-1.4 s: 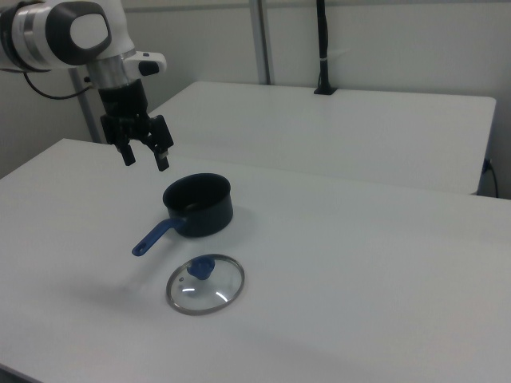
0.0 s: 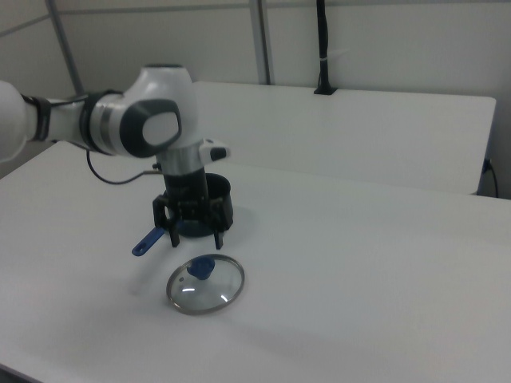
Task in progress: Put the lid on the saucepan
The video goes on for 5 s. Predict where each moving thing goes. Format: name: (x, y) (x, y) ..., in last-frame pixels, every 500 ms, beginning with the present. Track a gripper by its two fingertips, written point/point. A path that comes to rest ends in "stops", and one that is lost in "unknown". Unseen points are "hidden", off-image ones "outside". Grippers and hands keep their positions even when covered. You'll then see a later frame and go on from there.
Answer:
glass lid with blue knob: (205, 284) (205, 284) (205, 284) (206, 282) (211, 272) (206, 232) (199, 183) (197, 180) (197, 185) stops
gripper: (219, 246)/(179, 244) (221, 270)/(184, 266) (214, 268)/(182, 262) (214, 271)/(187, 266) (217, 269)/(195, 264) (233, 195)/(210, 192) (205, 165)/(185, 162) (200, 170)/(181, 167) (201, 180)/(181, 176) (205, 178)/(175, 174) (204, 176)/(175, 171)

